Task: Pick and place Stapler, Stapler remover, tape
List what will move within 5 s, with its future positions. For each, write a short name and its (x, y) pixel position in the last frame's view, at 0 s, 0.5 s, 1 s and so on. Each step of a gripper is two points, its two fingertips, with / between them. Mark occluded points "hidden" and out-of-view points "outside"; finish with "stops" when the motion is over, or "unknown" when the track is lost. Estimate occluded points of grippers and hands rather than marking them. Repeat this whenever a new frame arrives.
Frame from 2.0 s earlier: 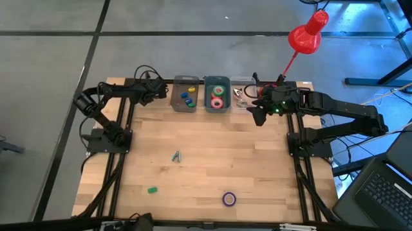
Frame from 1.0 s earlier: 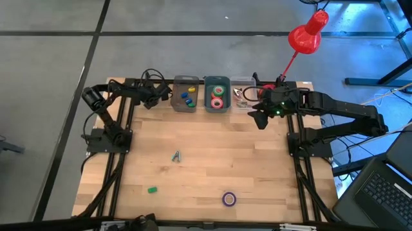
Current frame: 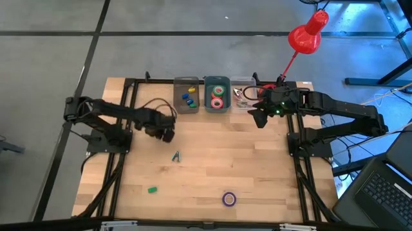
silver staple remover: hidden (182, 139) (196, 139) (211, 138) (218, 139) (219, 141) (220, 141) (220, 141) hidden hidden hidden
robot's left gripper: (156, 134)/(158, 135) (178, 144)/(179, 146) (195, 139)/(195, 141) (211, 140)/(211, 142) (212, 142)/(213, 145) (217, 142)/(218, 144) (216, 143)/(217, 145) (217, 143)/(217, 145) (202, 136)/(206, 146) (204, 112)/(209, 124) (196, 94)/(199, 107)
robot's right gripper: (248, 112)/(253, 107) (248, 111)/(252, 105) (245, 128)/(248, 122) (231, 145)/(234, 137) (220, 146)/(222, 138) (221, 148)/(222, 141) (221, 147)/(222, 143) (222, 145)/(222, 145) (237, 129)/(237, 129) (252, 100)/(252, 100) (244, 96)/(244, 96)

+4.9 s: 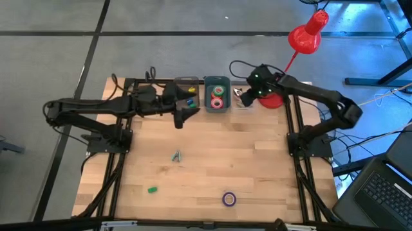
purple tape roll: (229, 199) (229, 199) (229, 199) (229, 199) (229, 199) (229, 199) (229, 199) (229, 199) (224, 166) (221, 106) (217, 89)
robot's left gripper: (197, 95)/(201, 109) (195, 93)/(199, 106) (194, 91)/(199, 104) (194, 90)/(199, 103) (192, 84)/(198, 97) stops
robot's right gripper: (245, 96)/(245, 96) (244, 97)/(244, 97) (239, 93)/(243, 90) (247, 142)/(249, 138) (240, 176)/(241, 170) (234, 192)/(235, 186) (231, 197)/(232, 191) (228, 195)/(229, 191) (225, 174)/(226, 173) (224, 98)/(225, 97) (216, 85)/(217, 84)

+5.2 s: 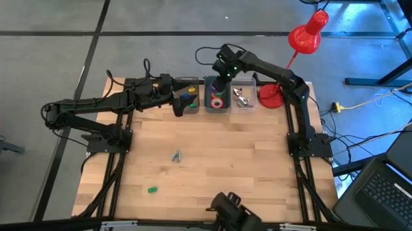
green mini stapler: (153, 190) (153, 190) (153, 190) (153, 190) (153, 190) (153, 190) hidden hidden hidden hidden (184, 86)
robot's left gripper: (191, 83)/(197, 95) (191, 83)/(197, 95) (191, 83)/(197, 95) (189, 101)/(194, 114) (182, 133)/(190, 142) (165, 165)/(167, 179) (154, 180)/(155, 194) (150, 183)/(152, 196) (150, 185)/(150, 188) (173, 149)/(173, 151) (185, 92)/(186, 93)
robot's right gripper: (217, 85)/(217, 84) (219, 90)/(219, 89) (216, 87)/(221, 81) (221, 89)/(225, 83) (239, 98)/(245, 92) (248, 105)/(253, 100) (244, 102)/(249, 97) (243, 102)/(249, 97) (243, 102)/(249, 97) (244, 103)/(250, 97) (247, 104)/(252, 99)

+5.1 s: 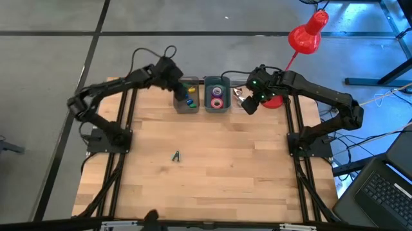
green mini stapler: (184, 86) hidden hidden hidden (190, 96) stops
robot's left gripper: (185, 88)/(186, 90) (187, 91)/(188, 93) (185, 92)/(188, 95) (186, 87)/(192, 93) (183, 94)/(187, 102) (173, 140)/(176, 148) (171, 153)/(173, 163) (167, 157)/(175, 163) (175, 153)/(184, 155) (173, 154)/(183, 156) (172, 155)/(182, 157)

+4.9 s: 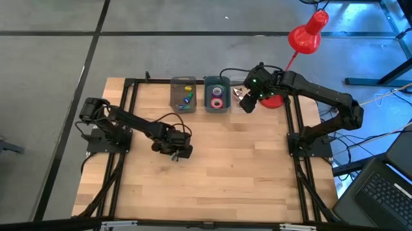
teal staple remover: (176, 156) (175, 156) hidden (220, 121) (231, 112) (244, 101) (245, 98) stops
robot's left gripper: (173, 155)/(182, 157) (173, 155)/(178, 157) (183, 151)/(185, 152) (215, 123)/(216, 124) (240, 108)/(240, 110) (248, 98)/(247, 100) (249, 93)/(248, 94) (250, 95)/(249, 97) (250, 96)/(249, 98) (250, 97)/(249, 98) (250, 98)/(248, 102)
robot's right gripper: (243, 100)/(248, 94) (243, 100)/(248, 94) (243, 102)/(248, 96) (255, 100)/(260, 94) (252, 105)/(256, 100) (250, 104)/(253, 99) (247, 104)/(250, 99) (246, 103)/(249, 98) (247, 101)/(248, 100) stops

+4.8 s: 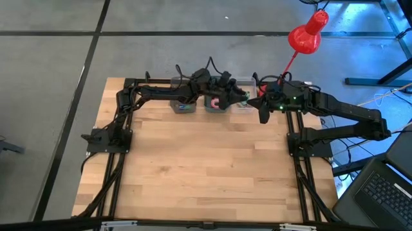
robot's left gripper: (250, 97)/(249, 100) (246, 99)/(245, 104) (234, 116)/(236, 120) (224, 101)/(225, 110) (192, 84)/(193, 93) stops
robot's right gripper: (247, 101)/(247, 101) (252, 100)/(252, 100) (253, 99)/(253, 99) (249, 95)/(249, 95) (246, 88)/(246, 88) (247, 93)/(248, 93) (244, 89)/(247, 86) (240, 98)/(240, 98) (255, 123)/(255, 123) (259, 125)/(259, 124) (259, 125)/(259, 124)

